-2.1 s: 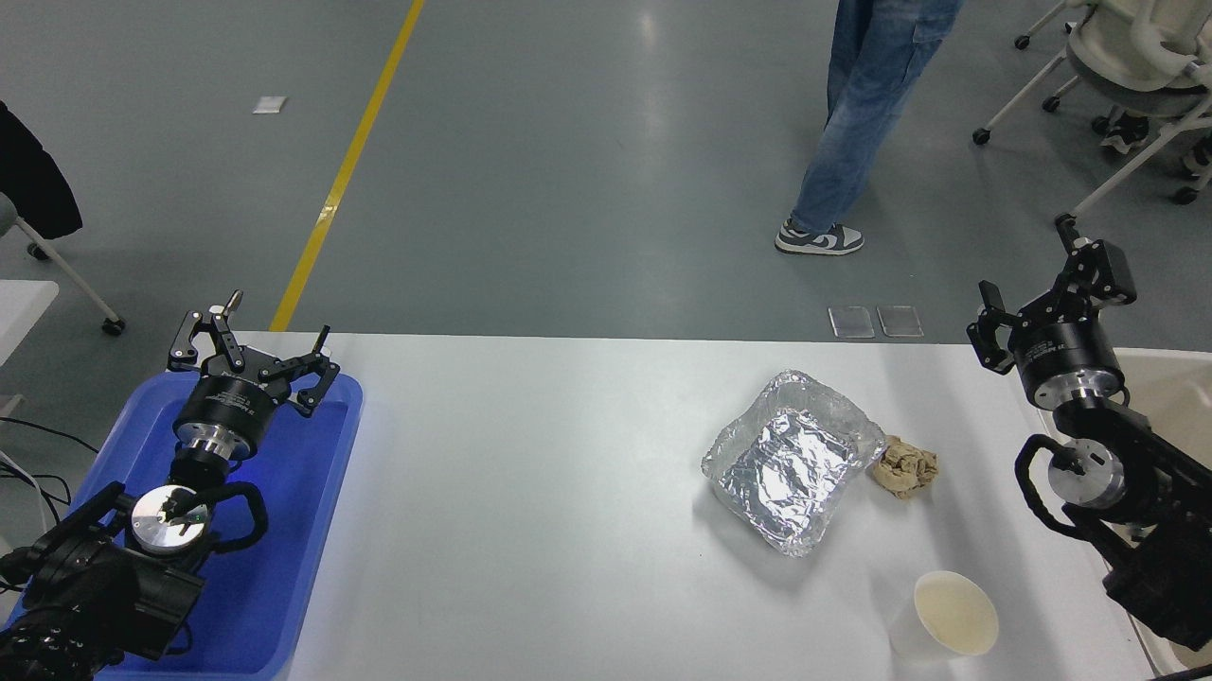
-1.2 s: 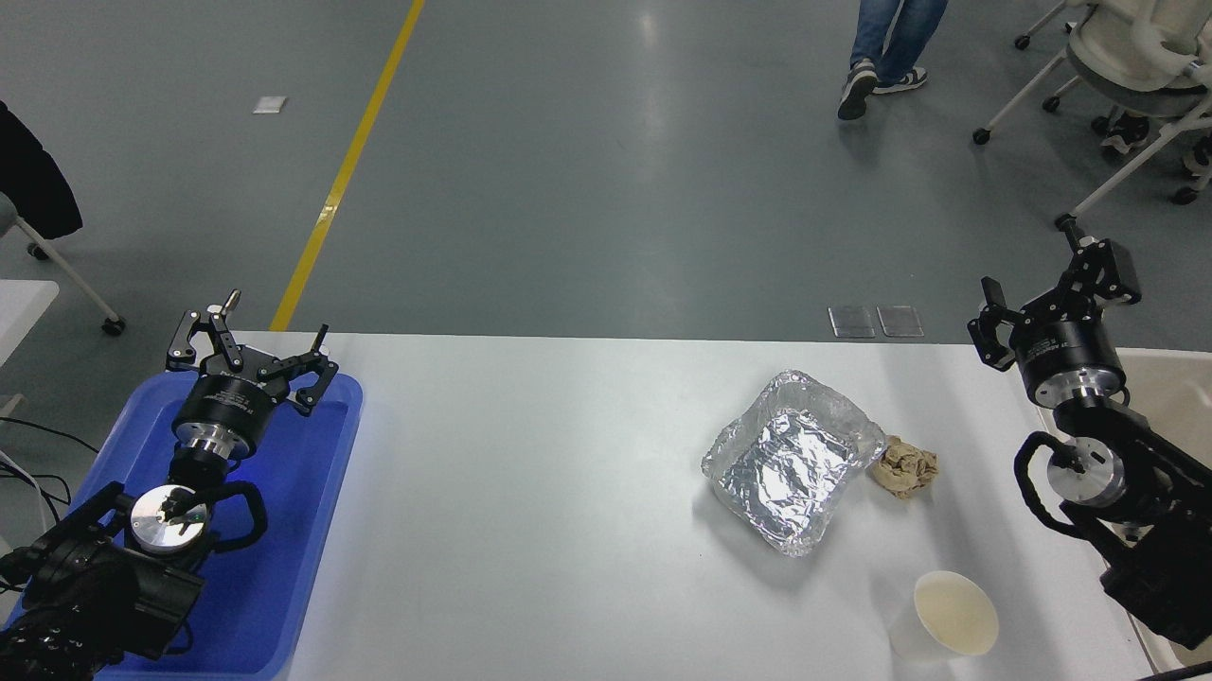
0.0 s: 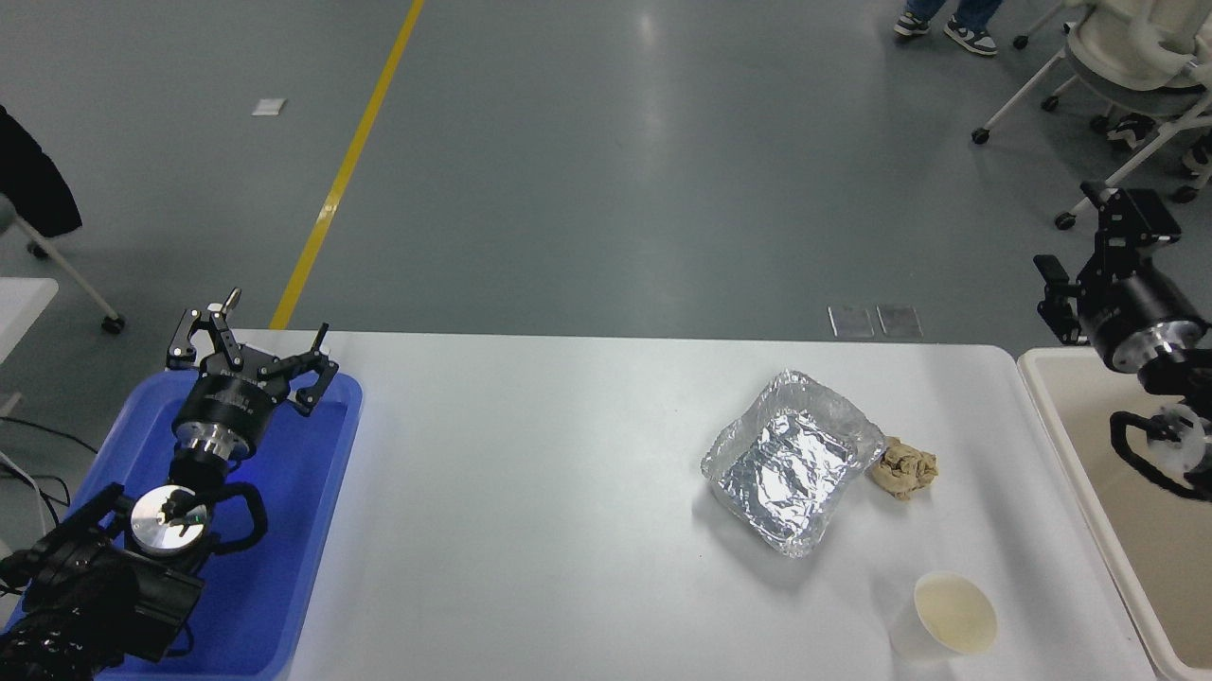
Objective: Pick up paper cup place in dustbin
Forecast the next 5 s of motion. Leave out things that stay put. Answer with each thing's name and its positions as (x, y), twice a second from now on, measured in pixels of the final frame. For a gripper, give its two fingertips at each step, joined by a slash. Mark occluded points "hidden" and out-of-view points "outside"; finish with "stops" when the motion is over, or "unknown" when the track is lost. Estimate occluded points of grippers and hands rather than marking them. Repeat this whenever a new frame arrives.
white paper cup: (945, 619) (945, 619) (945, 619) (945, 619) (945, 619) (945, 619) (945, 619) (951, 617) (959, 569) (980, 404) (1022, 280)
robot's right gripper: (1093, 189)/(1041, 256) (1038, 230)/(1066, 295) (971, 277)/(1045, 310) (994, 442)/(1085, 447) (1001, 528)/(1092, 523) (1000, 583)/(1088, 581) (973, 618)/(1055, 623) (996, 634)/(997, 634) (983, 583)/(983, 583) (994, 422)/(994, 422) (1034, 301)/(1034, 301)

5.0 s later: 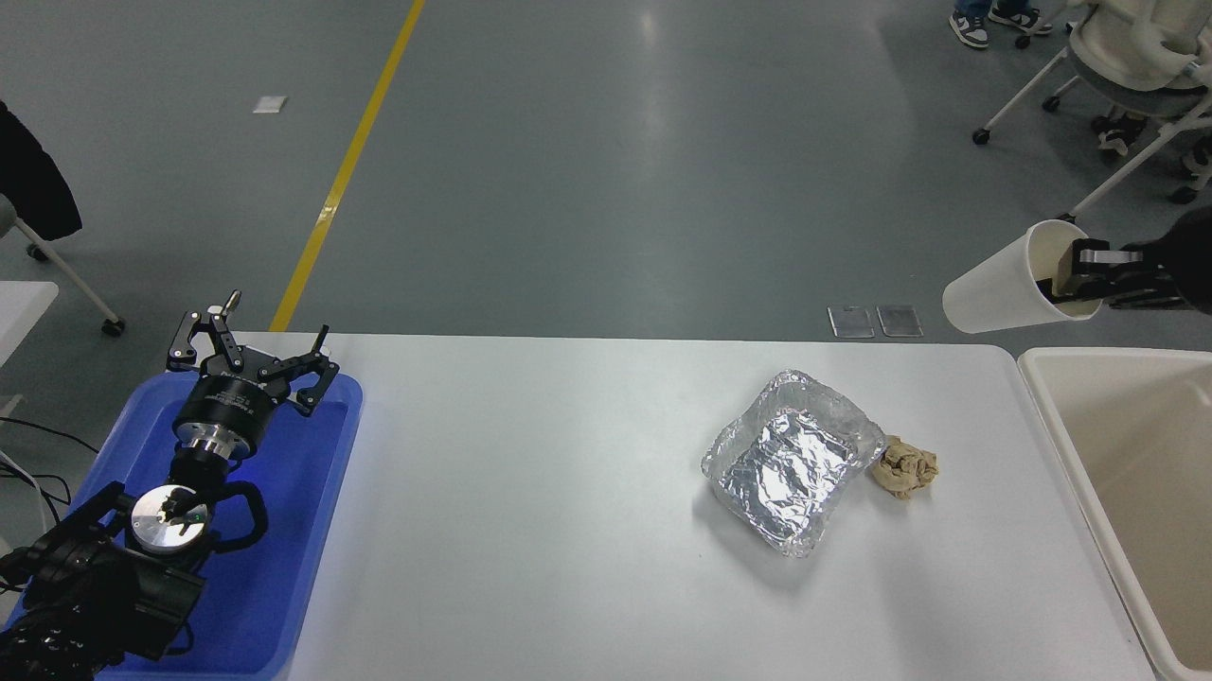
white paper cup: (1023, 278) (1094, 237) (1206, 268) hidden hidden hidden hidden hidden hidden hidden hidden
robot's right gripper: (1036, 300)/(1036, 300) (1093, 266)/(1093, 266) outside outside outside outside outside (1196, 340)/outside (1091, 270)/(1168, 312) (991, 247)/(1076, 276) (945, 261)/(1040, 275)

